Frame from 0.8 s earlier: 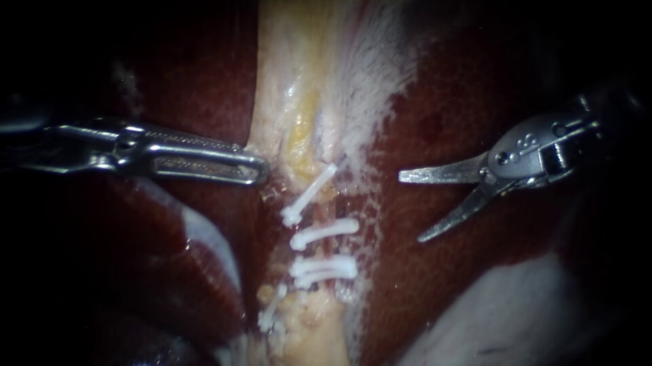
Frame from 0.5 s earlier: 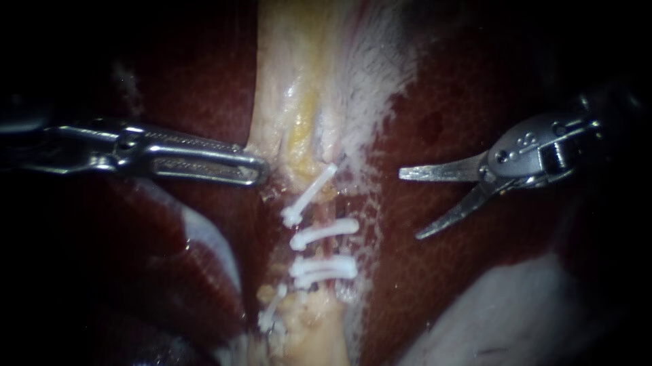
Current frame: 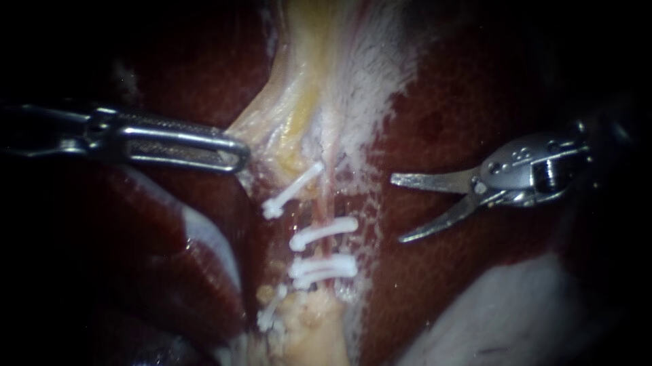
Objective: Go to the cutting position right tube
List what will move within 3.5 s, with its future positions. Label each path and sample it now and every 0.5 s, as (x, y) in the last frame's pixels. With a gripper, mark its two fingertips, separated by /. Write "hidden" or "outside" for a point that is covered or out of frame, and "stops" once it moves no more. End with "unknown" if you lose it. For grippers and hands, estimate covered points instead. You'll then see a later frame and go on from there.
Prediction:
pale yellow gallbladder tissue: (291, 100) (278, 87) stops
white surgical clip: (292, 190) (246, 164) (243, 164) (242, 165) (244, 165) stops
white surgical clip: (323, 233) (307, 229) stops
left gripper: (249, 154)/(244, 166) (211, 106)/(207, 120) (208, 105)/(204, 120) (206, 105)/(202, 120) (207, 105)/(203, 121) stops
right gripper: (391, 179)/(398, 240) (372, 216)/(378, 270) (349, 217)/(354, 268) (327, 219)/(329, 263) (316, 219)/(304, 255) (309, 223)/(288, 255) (305, 226)/(282, 257) (303, 228)/(279, 258)

